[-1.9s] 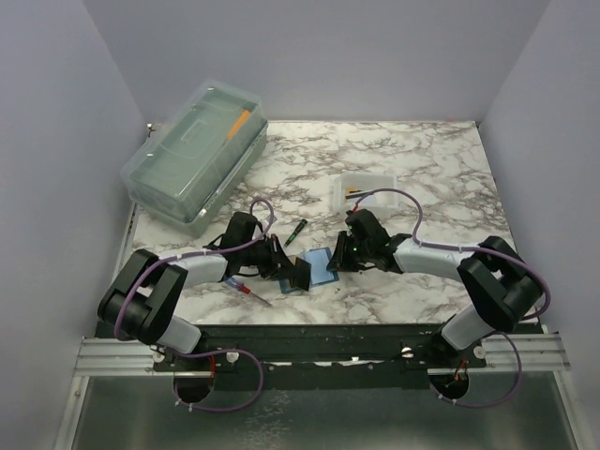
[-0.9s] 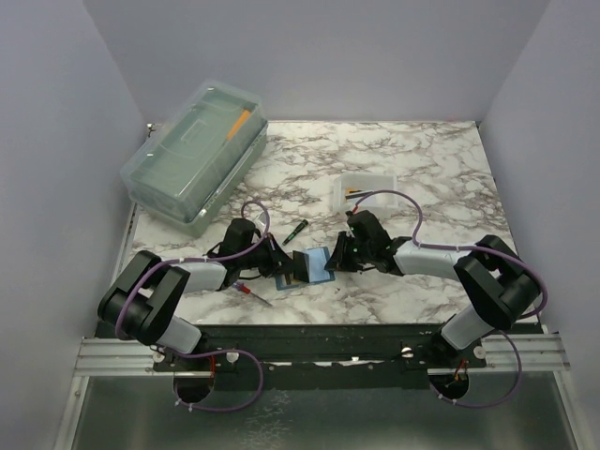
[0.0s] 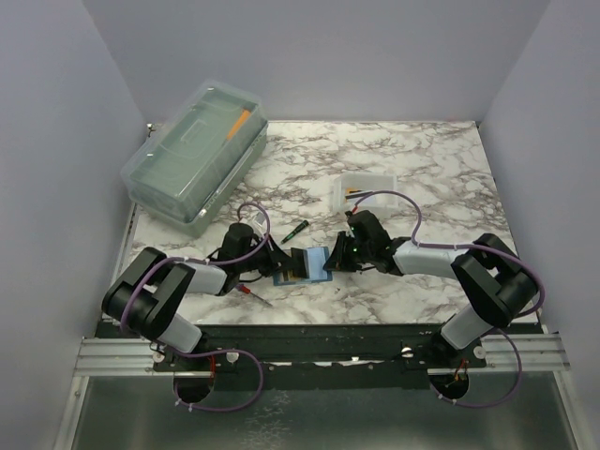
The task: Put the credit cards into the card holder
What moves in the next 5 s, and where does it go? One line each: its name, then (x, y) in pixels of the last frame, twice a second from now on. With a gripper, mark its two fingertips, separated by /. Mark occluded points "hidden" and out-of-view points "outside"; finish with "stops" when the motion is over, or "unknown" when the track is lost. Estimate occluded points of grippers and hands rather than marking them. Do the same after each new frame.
blue card holder: (303, 266) (301, 267) (301, 267) (302, 266) (300, 267) (298, 268) (300, 267) (306, 269) (311, 276) (315, 273) (331, 291)
black credit card: (298, 263) (304, 264) (306, 265) (313, 265) (312, 267) (309, 269) (313, 269) (318, 271) (317, 277) (310, 271) (338, 293)
robot's left gripper: (299, 263)/(299, 263) (302, 266)/(305, 264) (298, 270)/(307, 264) (307, 269)/(321, 264) (291, 269)/(309, 265) (266, 256)/(294, 253) (265, 258)/(275, 258) (273, 262)/(279, 262) (285, 267)/(288, 266) (300, 275)/(301, 274) (301, 275)/(302, 275)
robot's right gripper: (324, 268)/(325, 268) (324, 269)/(324, 269) (324, 270)/(324, 270) (325, 270)/(325, 270) (331, 274)/(332, 274) (329, 275)/(333, 276) (325, 275)/(335, 278) (326, 255)/(339, 264) (322, 263)/(332, 273) (323, 253)/(332, 264) (338, 274)/(353, 288)

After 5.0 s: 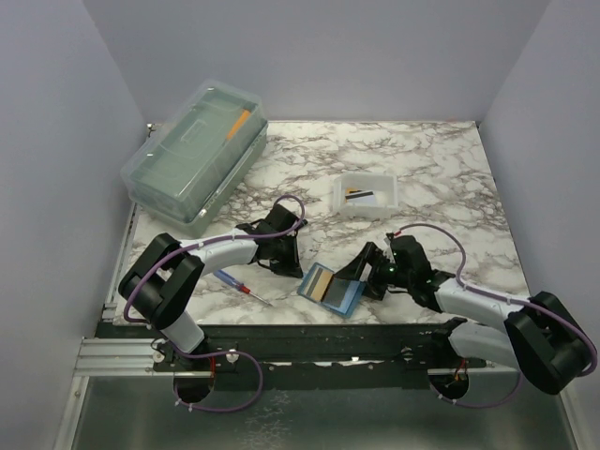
blue card holder: (331, 291) (332, 291) (325, 285) (323, 283) (320, 282) stops
robot's left gripper: (301, 275)/(302, 275) (302, 277)/(303, 276) (308, 275)/(309, 275) (307, 277)/(308, 277) (296, 278)/(308, 274) (296, 276)/(303, 274) (300, 275)/(300, 275) (307, 277)/(307, 277) (313, 280)/(313, 280) stops
robot's right gripper: (337, 274)/(352, 288) (337, 277)/(351, 289) (322, 266)/(335, 276) (317, 267)/(329, 276) (315, 281)/(322, 286) (317, 285)/(320, 287) (318, 286)/(319, 286) (317, 284)/(317, 284) stops

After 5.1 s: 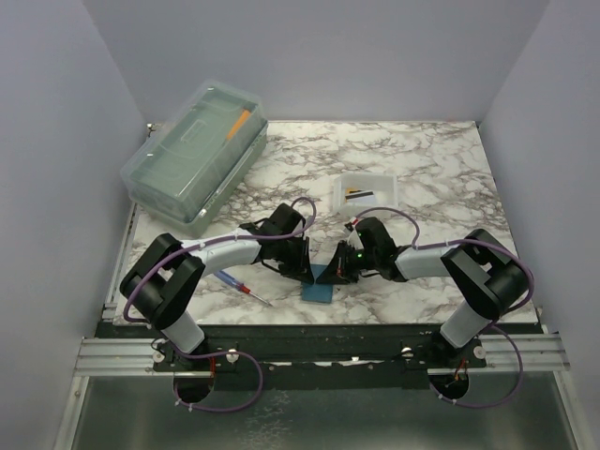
robot's left gripper: (313, 281)/(313, 281) (313, 281)/(313, 281) (315, 284)/(315, 284) (316, 282)/(316, 282) (316, 279)/(316, 279) (305, 256)/(311, 254) (316, 266)/(316, 266) stops
robot's right gripper: (318, 280)/(318, 280) (318, 280)/(318, 280) (318, 280)/(318, 280) (318, 280)/(318, 280) (318, 281)/(318, 281) (317, 279)/(319, 280) (313, 279)/(317, 280) (306, 276)/(311, 278) (308, 277)/(311, 278) (309, 278)/(309, 278) (314, 279)/(314, 279)

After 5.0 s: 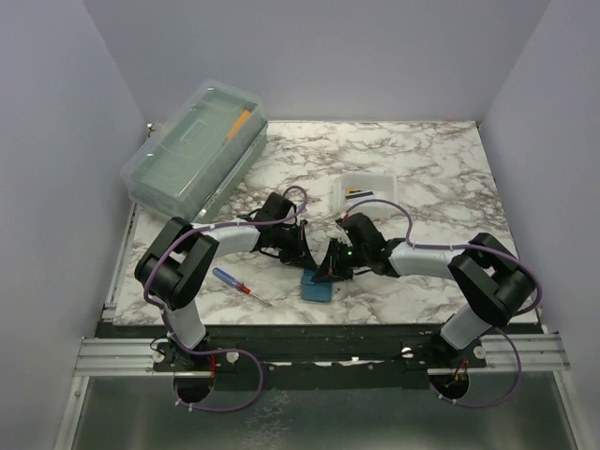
robot's left gripper: (315, 267)/(315, 267) (315, 267)/(315, 267) (315, 267)/(315, 267) (315, 267)/(315, 267) (315, 267)/(315, 267) (305, 252)/(305, 252) (306, 277)/(306, 277) (309, 282)/(309, 282) stops

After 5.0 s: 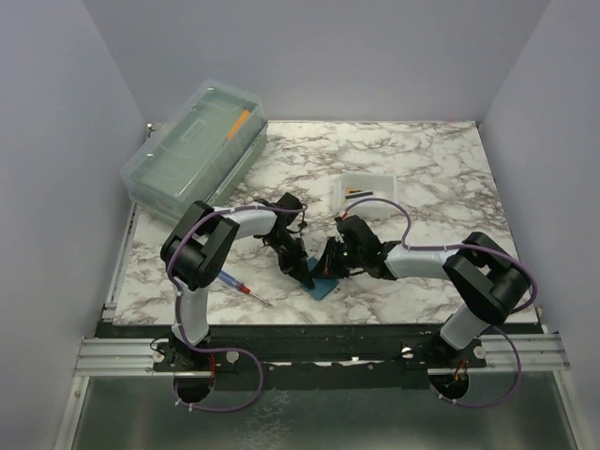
robot's left gripper: (312, 285)/(312, 285) (312, 289)/(312, 289) (311, 285)/(311, 285) (310, 286)/(310, 286) (310, 286)/(310, 286) (310, 285)/(310, 285) (309, 286)/(309, 286) (308, 286)/(308, 286) (308, 285)/(308, 285) (307, 282)/(307, 282) (299, 259)/(309, 255)
robot's right gripper: (312, 276)/(312, 276) (311, 275)/(311, 275) (334, 266)/(336, 266) (329, 266)/(336, 267) (321, 270)/(324, 270) (316, 275)/(319, 275) (315, 274)/(316, 274) (315, 274)/(315, 274) (316, 275)/(316, 275) (314, 274)/(314, 274) (312, 271)/(312, 271)

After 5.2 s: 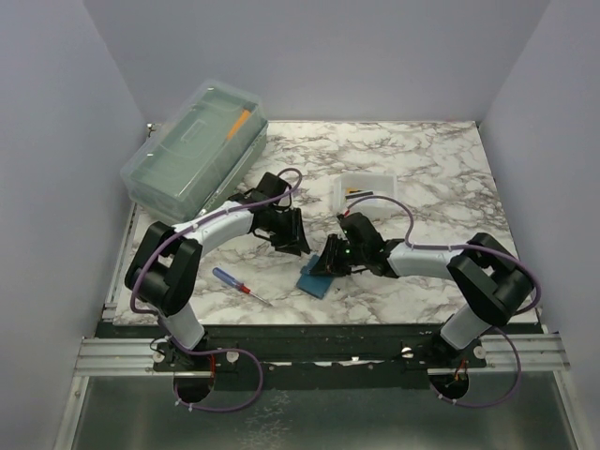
robot's left gripper: (301, 253)/(309, 251) (295, 271)/(303, 269) (301, 268)/(302, 268) (301, 268)/(303, 268) (302, 268)/(303, 268) (302, 269)/(304, 268) (302, 270)/(309, 268) (305, 282)/(310, 281) stops

